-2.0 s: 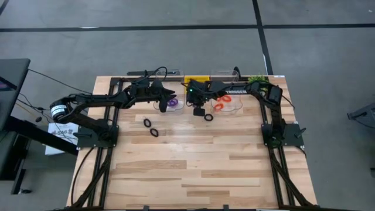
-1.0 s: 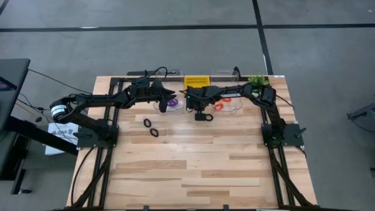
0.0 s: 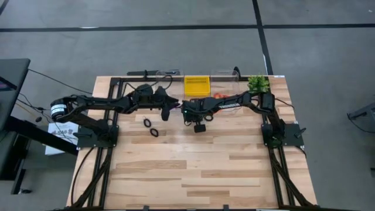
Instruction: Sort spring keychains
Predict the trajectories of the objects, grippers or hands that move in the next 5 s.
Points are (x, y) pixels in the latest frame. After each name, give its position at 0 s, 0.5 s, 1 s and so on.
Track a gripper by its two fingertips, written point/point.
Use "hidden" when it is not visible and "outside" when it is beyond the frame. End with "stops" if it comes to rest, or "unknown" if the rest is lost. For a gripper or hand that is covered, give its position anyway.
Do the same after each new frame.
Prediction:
robot's left gripper: (179, 101)/(180, 105) (182, 116)/(182, 119) (175, 142)/(176, 146) (170, 148)/(171, 152) (168, 148)/(169, 152) (168, 148)/(169, 151) (168, 148)/(169, 151) (168, 148)/(169, 151) (168, 148)/(169, 151) (170, 150)/(171, 153) (176, 147)/(176, 148)
robot's right gripper: (193, 120)/(193, 120) (195, 131)/(195, 131) (194, 151)/(194, 151) (195, 154)/(195, 154) (192, 154)/(192, 154) (194, 157)/(194, 157) (193, 159)/(194, 158) (195, 162)/(196, 156) (197, 162)/(197, 161) (190, 154)/(190, 153) (184, 151)/(184, 151)

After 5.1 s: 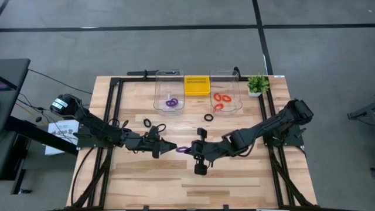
purple spring keychain: (182, 149) (182, 148) (182, 147) (180, 144) (180, 145) (179, 145) (178, 142) (178, 138) (177, 140) (177, 142) (178, 137)
robot's left gripper: (176, 146)/(177, 147) (177, 146)/(177, 147) (176, 148)/(177, 149) (177, 147)/(177, 149) (177, 143)/(177, 145) (177, 144)/(177, 146) (177, 147)/(176, 149) (177, 149)/(177, 152) (178, 142)/(178, 144) (179, 137)/(179, 138) (179, 136)/(179, 136)
robot's right gripper: (185, 152)/(185, 152) (184, 153)/(184, 152) (183, 147)/(183, 147) (179, 144)/(179, 144) (181, 150)/(181, 149) (181, 149)/(181, 148) (180, 147)/(180, 146) (181, 141)/(181, 141) (179, 146)/(179, 146) (179, 147)/(179, 146) (179, 146)/(180, 141)

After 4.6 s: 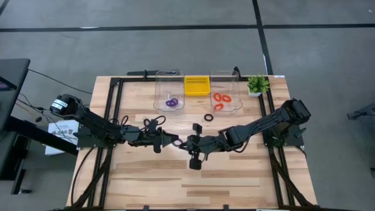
purple spring keychain: (178, 142) (178, 135) (179, 128) (172, 107) (168, 101) (169, 106) stops
robot's left gripper: (179, 137)/(179, 138) (179, 135)/(179, 135) (181, 128)/(181, 128) (174, 97)/(174, 97) (167, 92)/(168, 93) (169, 96)/(171, 99) (173, 113)/(175, 117) (169, 128)/(171, 131) (166, 131)/(168, 134) stops
robot's right gripper: (179, 147)/(179, 146) (179, 145)/(180, 139) (182, 140)/(184, 133) (192, 123)/(197, 113) (196, 107)/(203, 98) (191, 111)/(197, 103) (192, 124)/(197, 115) (205, 134)/(208, 125) (205, 125)/(208, 117) (206, 122)/(206, 121) (206, 123)/(206, 123)

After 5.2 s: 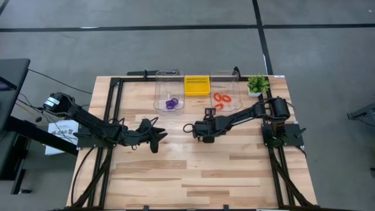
robot's right gripper: (205, 122)/(205, 122) (207, 119)/(207, 119) (208, 118)/(208, 118) (207, 124)/(207, 124) (206, 135)/(206, 135) (201, 147)/(201, 147) (202, 151)/(202, 151) (201, 151)/(201, 151) (200, 154)/(200, 154) (198, 152)/(197, 151) (198, 157)/(197, 154)

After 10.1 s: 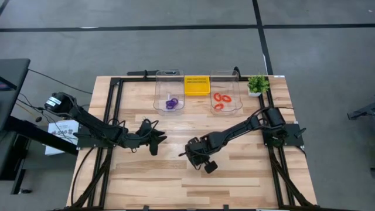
robot's left gripper: (165, 134)/(167, 137) (166, 132)/(168, 136) (160, 114)/(162, 118) (153, 105)/(155, 110) (150, 106)/(152, 110) (149, 105)/(152, 108) (155, 114)/(157, 117) (161, 134)/(162, 137) (150, 128)/(152, 132) (145, 127)/(147, 130) (145, 122)/(148, 123)
robot's right gripper: (198, 159)/(197, 158) (194, 139)/(194, 139) (189, 94)/(189, 94) (194, 76)/(194, 76) (193, 78)/(194, 77) (191, 79)/(192, 77) (203, 85)/(205, 82) (223, 112)/(223, 108) (222, 126)/(223, 123) (209, 133)/(210, 130) (208, 134)/(209, 131)

